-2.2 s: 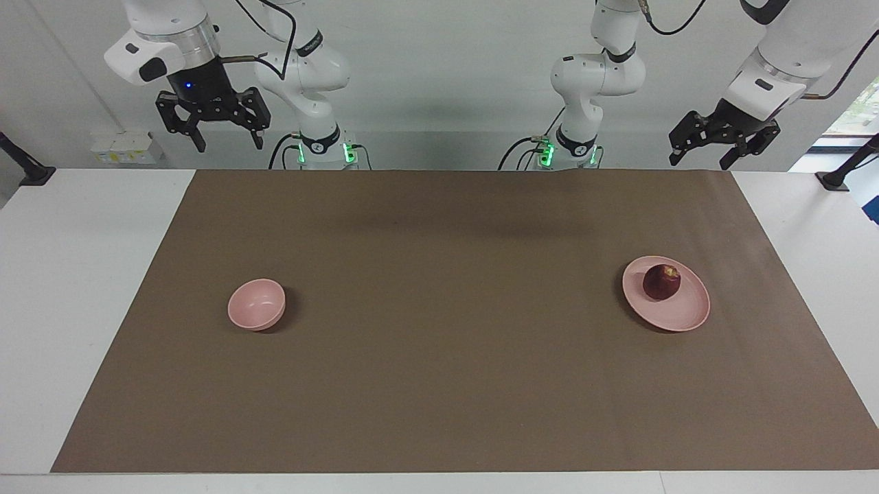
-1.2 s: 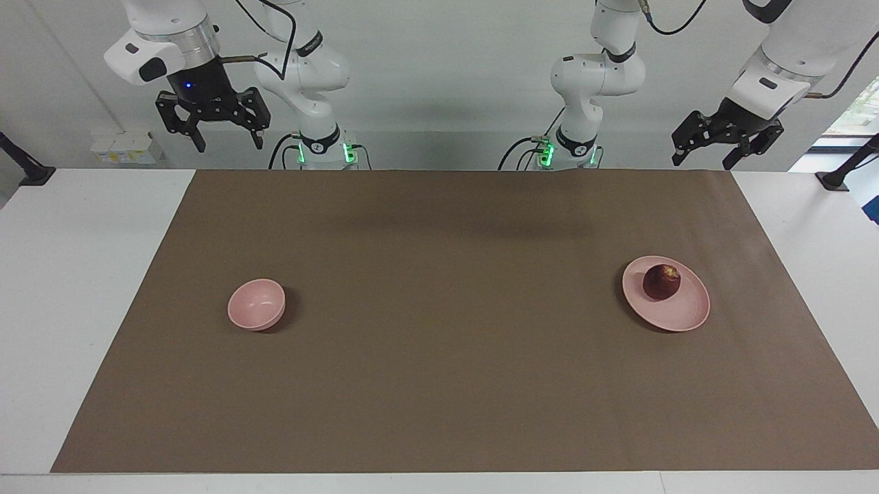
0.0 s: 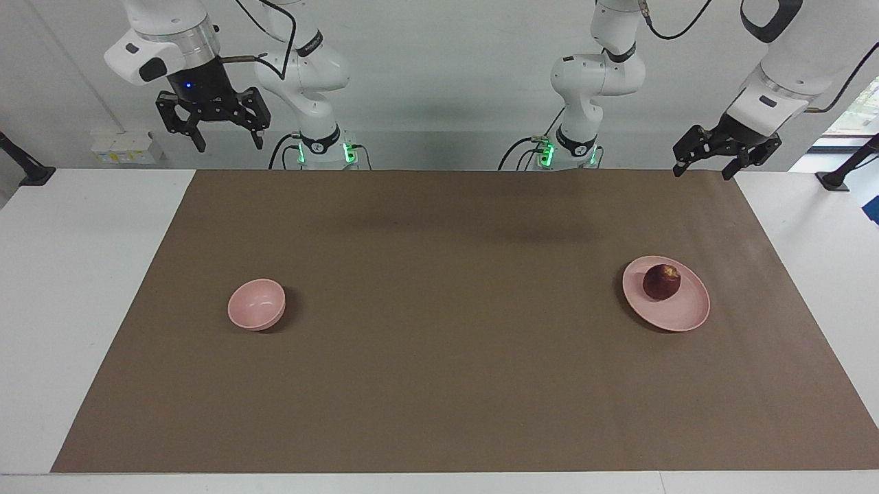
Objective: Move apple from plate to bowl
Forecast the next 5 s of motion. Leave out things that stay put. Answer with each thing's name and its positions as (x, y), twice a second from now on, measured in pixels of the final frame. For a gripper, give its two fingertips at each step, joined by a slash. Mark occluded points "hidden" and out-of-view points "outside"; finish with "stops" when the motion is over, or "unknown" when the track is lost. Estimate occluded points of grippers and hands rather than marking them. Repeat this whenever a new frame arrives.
dark red apple: (662, 281) (662, 281) (662, 281) (662, 281) (662, 281) (662, 281) (662, 281) (669, 284) (655, 292) (599, 300) (573, 301)
robot's left gripper: (679, 173)/(725, 175) (681, 200)/(725, 201) (684, 229)/(726, 232) (672, 260)/(712, 262) (655, 279)/(692, 280) (650, 281)/(687, 283) (646, 283)/(680, 285) (653, 287)/(682, 288) (655, 295)/(686, 297) (580, 301)/(609, 301) (555, 306)/(580, 303)
robot's right gripper: (205, 148)/(258, 145) (205, 148)/(258, 145) (205, 148)/(258, 145) (205, 148)/(258, 145) (205, 148)/(258, 145) (205, 148)/(258, 145) (205, 147)/(258, 145) (208, 145)/(260, 143) (223, 158)/(274, 153) (276, 166)/(317, 161) (304, 160)/(333, 160)

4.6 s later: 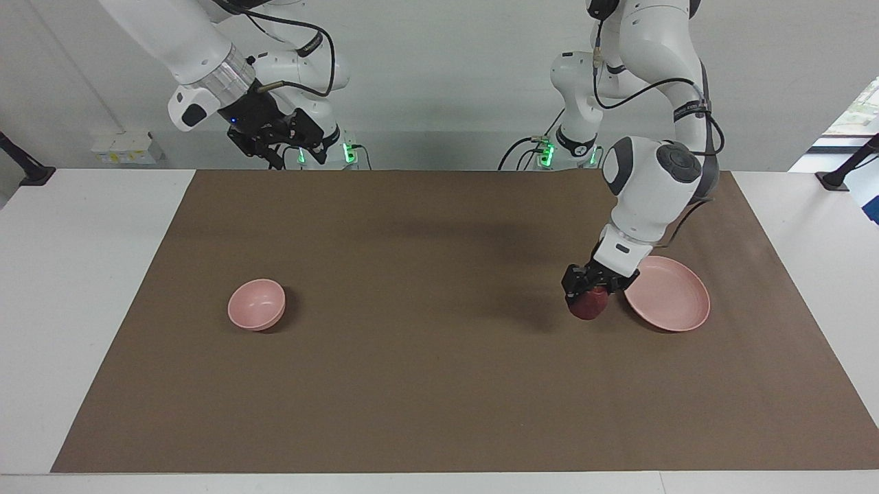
dark red apple: (588, 301) (571, 301) (550, 298) (519, 282) (496, 254) (458, 220) (433, 200) (413, 193) (411, 193) (389, 203) (311, 240)
robot's left gripper: (571, 303)/(599, 301) (554, 306)/(579, 303) (534, 303)/(557, 298) (503, 283)/(522, 275) (482, 260)/(495, 245) (449, 231)/(458, 206) (419, 212)/(427, 185) (402, 204)/(411, 177) (405, 211)/(417, 175) (423, 231)/(438, 200) (463, 272)/(477, 243)
robot's right gripper: (283, 165)/(322, 160) (308, 159)/(335, 160) (335, 174)/(351, 172) (364, 212)/(374, 192) (407, 213)/(416, 182) (416, 217)/(429, 186) (413, 215)/(426, 184) (415, 215)/(426, 187) (418, 212)/(428, 188) (396, 221)/(406, 198) (298, 259)/(318, 244)

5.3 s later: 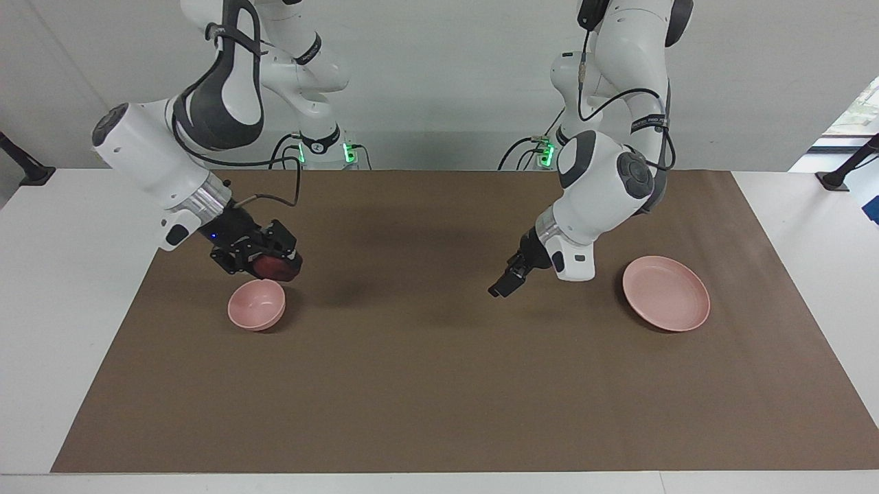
dark red apple: (276, 263) (256, 301) (252, 305) (258, 302) stops
robot's left gripper: (492, 293)/(508, 266) (554, 310)/(581, 294) (602, 313)/(638, 309) (637, 289)/(681, 291) (662, 224)/(712, 227) (663, 213)/(713, 216) (664, 213)/(714, 216) (682, 200)/(732, 200) (686, 191)/(736, 191) (687, 190)/(736, 191) (685, 183)/(733, 183)
robot's right gripper: (268, 276)/(298, 265) (236, 317)/(274, 308) (235, 319)/(271, 310) (241, 316)/(275, 306) (238, 318)/(275, 307) (230, 310)/(274, 300) (235, 251)/(281, 248) (211, 171)/(261, 171) (199, 143)/(250, 143) stops

